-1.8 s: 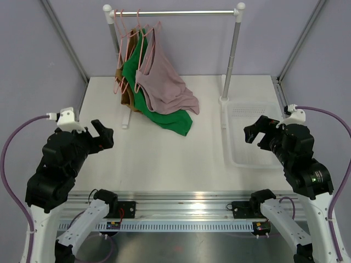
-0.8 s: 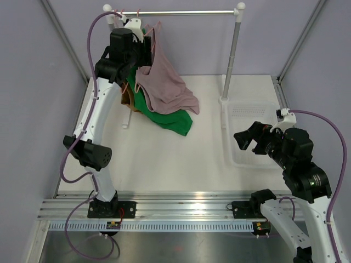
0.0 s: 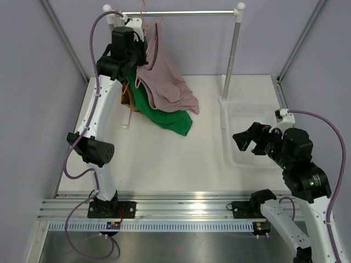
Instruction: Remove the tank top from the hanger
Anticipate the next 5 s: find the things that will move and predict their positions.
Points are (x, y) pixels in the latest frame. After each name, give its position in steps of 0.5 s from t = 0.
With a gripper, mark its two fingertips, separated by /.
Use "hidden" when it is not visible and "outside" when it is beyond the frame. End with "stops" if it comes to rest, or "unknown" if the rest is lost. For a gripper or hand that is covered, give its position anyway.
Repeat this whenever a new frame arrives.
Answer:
mauve tank top: (166, 82) (165, 86) (168, 111) (166, 140) (166, 149) (167, 150) (168, 149) (174, 144) (178, 142) (176, 146) (180, 152)
pink hanger: (148, 45) (153, 51) (163, 87) (164, 126) (164, 138) (166, 139) (165, 140) (163, 144) (165, 138) (168, 117) (161, 91)
robot's left gripper: (144, 55)/(144, 55) (146, 56)/(146, 56) (164, 103)/(164, 103) (155, 146)/(155, 146) (160, 152)/(160, 152) (160, 151)/(160, 151) (159, 151)/(159, 151) (158, 155)/(158, 155) (156, 157)/(156, 157) (158, 142)/(158, 143) (155, 109)/(156, 110)
robot's right gripper: (234, 135)/(252, 137) (233, 134)/(251, 135) (230, 134)/(247, 134) (210, 125)/(220, 123) (194, 128)/(204, 124) (186, 127)/(195, 124) (189, 122)/(191, 121) (207, 115)/(207, 115) (217, 115)/(217, 115) (214, 121)/(214, 121) (205, 134)/(205, 134)

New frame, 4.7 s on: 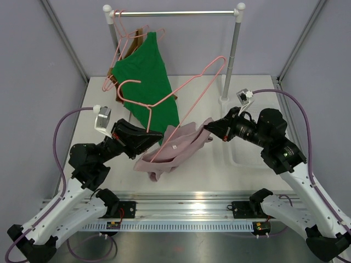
mauve tank top: (175, 149) (184, 153) (189, 156) (190, 158) (190, 159) (190, 159) (190, 159) (195, 149) (203, 130) (222, 118) (246, 130)
pink hanger: (169, 107) (156, 81) (154, 69) (160, 53) (160, 50) stops
robot's left gripper: (162, 134)/(162, 134) (153, 85)/(154, 85) (159, 97)/(159, 97) (166, 70)/(166, 70) (162, 56)/(162, 56) (150, 61)/(170, 57) (115, 93)/(136, 90) (104, 136)/(125, 134) (100, 138)/(122, 136) stops
robot's right gripper: (206, 125)/(206, 125) (210, 143)/(210, 143) (201, 145)/(206, 144) (200, 150)/(215, 147) (200, 152)/(216, 148) (196, 151)/(212, 149) (187, 166)/(205, 160) (195, 166)/(195, 166) (200, 128)/(200, 128) (250, 96)/(251, 96) (257, 114)/(261, 115)

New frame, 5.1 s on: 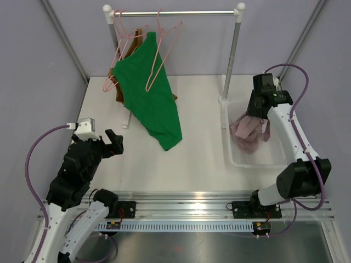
green tank top: (150, 91) (150, 91) (150, 91) (150, 91) (150, 92) (153, 93) (154, 93) (151, 94) (145, 111) (148, 136) (152, 158)
pink hanger: (132, 51) (132, 51) (132, 51) (132, 51) (132, 51) (135, 52) (136, 52) (134, 52) (128, 76) (137, 121) (147, 159)
robot's left gripper: (100, 139)/(121, 136) (102, 117)/(124, 116) (112, 68)/(136, 68) (116, 50)/(136, 52) (119, 51)/(135, 53) (128, 52)/(132, 53) (132, 51)/(132, 51) (127, 43)/(128, 43) (124, 73)/(124, 73) (125, 137)/(125, 137) (145, 156)/(145, 157)
robot's right gripper: (252, 114)/(262, 117) (239, 105)/(259, 111) (220, 123)/(231, 124) (221, 129)/(230, 128) (220, 130)/(229, 130) (220, 130)/(228, 129) (220, 130)/(228, 130) (220, 131)/(229, 130) (221, 131)/(230, 128) (213, 132)/(219, 130) (175, 146)/(186, 145)

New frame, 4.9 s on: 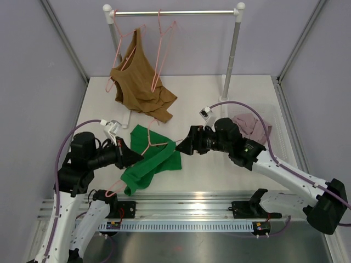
green tank top: (151, 158) (154, 158) (154, 157) (154, 157) (155, 156) (156, 156) (158, 156) (162, 157) (195, 160) (202, 169) (202, 169)
pink hanger: (146, 159) (153, 158) (151, 153) (149, 152) (149, 151) (150, 152) (153, 141) (156, 115) (140, 82) (133, 94) (138, 78)
robot's left gripper: (143, 157)/(143, 157) (156, 156)/(156, 156) (152, 150)/(152, 150) (150, 148)/(150, 148) (149, 148)/(149, 148) (150, 150)/(150, 150) (151, 150)/(151, 150) (150, 128)/(150, 128) (140, 98)/(140, 98) (135, 94)/(135, 94) (140, 73)/(140, 73)
robot's right gripper: (177, 148)/(187, 146) (173, 139)/(185, 140) (176, 137)/(187, 138) (166, 136)/(176, 136) (170, 136)/(171, 136) (181, 132)/(181, 132) (193, 129)/(193, 129) (187, 140)/(187, 140) (214, 150)/(214, 150) (187, 154)/(202, 150) (191, 153)/(205, 147)

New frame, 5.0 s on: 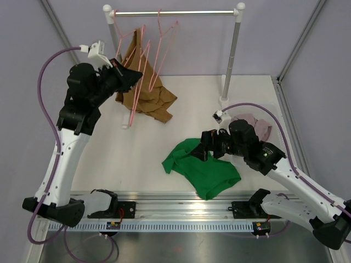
green tank top: (202, 169) (202, 169) (202, 169) (202, 169) (202, 169) (201, 167) (213, 146) (251, 118) (248, 142) stops
pink hanger: (138, 78) (145, 52) (150, 45) (154, 50) stops
robot's left gripper: (140, 72)/(140, 72) (145, 47)/(146, 47) (151, 44)/(151, 44) (141, 52)/(154, 44) (115, 73)/(131, 67) (93, 117)/(114, 114) (91, 138)/(112, 133) (91, 138)/(112, 133) (87, 139)/(109, 132) (81, 139)/(104, 132) (76, 146)/(100, 140)
robot's right gripper: (191, 153)/(205, 147) (196, 154)/(209, 148) (196, 155)/(209, 149) (192, 155)/(206, 150) (186, 162)/(203, 156) (191, 160)/(191, 160) (194, 126)/(194, 126) (253, 105)/(254, 106) (245, 140)/(249, 141) (248, 110)/(269, 117) (257, 133)/(282, 134)

